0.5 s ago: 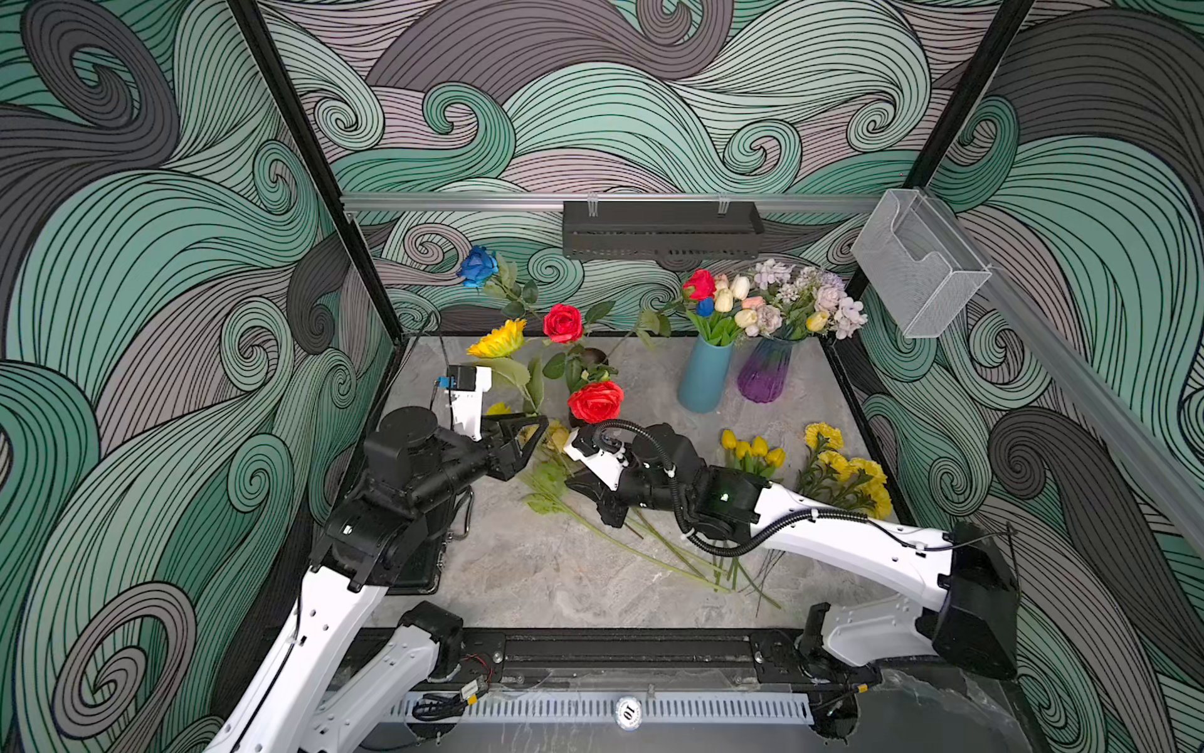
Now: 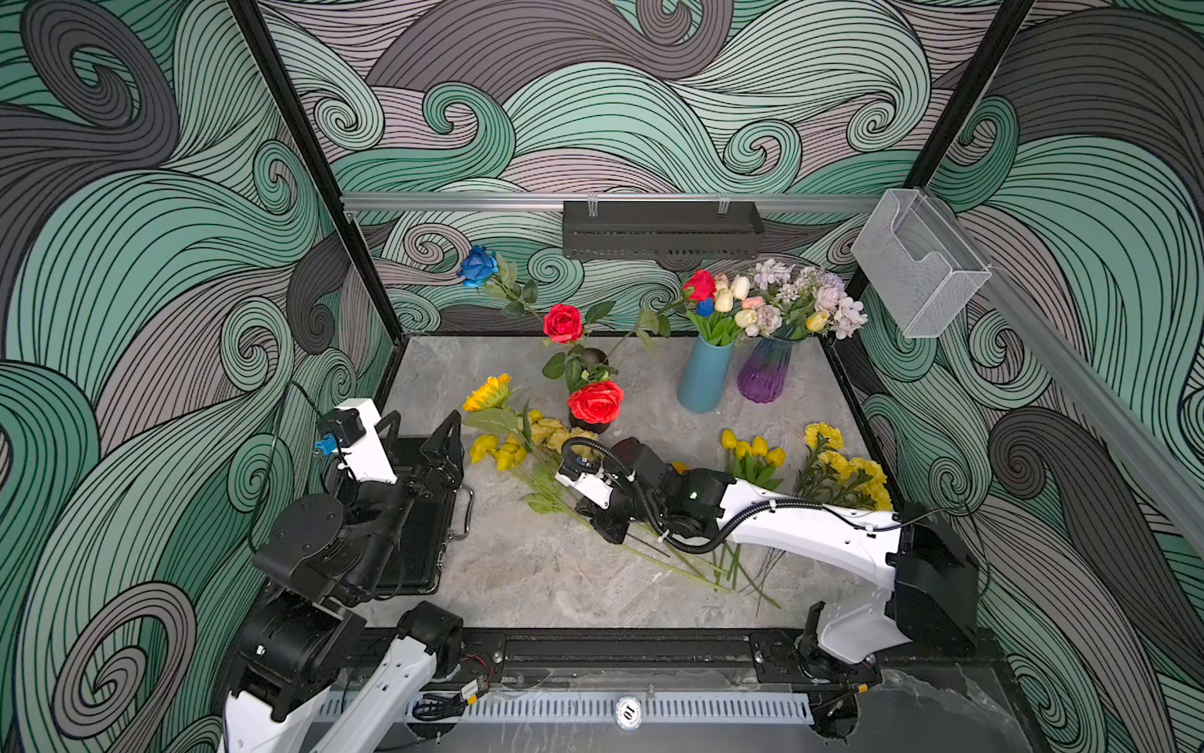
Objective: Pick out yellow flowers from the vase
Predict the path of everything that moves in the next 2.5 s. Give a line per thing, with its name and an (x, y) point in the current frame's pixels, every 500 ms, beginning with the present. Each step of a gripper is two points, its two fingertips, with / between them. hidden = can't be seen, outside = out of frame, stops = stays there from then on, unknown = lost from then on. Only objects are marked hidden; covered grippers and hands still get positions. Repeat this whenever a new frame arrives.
yellow sunflower with long stem: (532, 446) (552, 486) (554, 524) (549, 538) stops
robot's left gripper: (405, 411)/(459, 411) (412, 411)/(469, 395) (428, 426)/(478, 405) (411, 426)/(458, 408) (411, 437)/(457, 424) (430, 438)/(475, 429)
robot's right gripper: (578, 509)/(579, 507) (592, 526)/(593, 524) (602, 539)/(611, 523) (679, 473)/(710, 453) (743, 430)/(793, 429) (749, 438)/(794, 437)

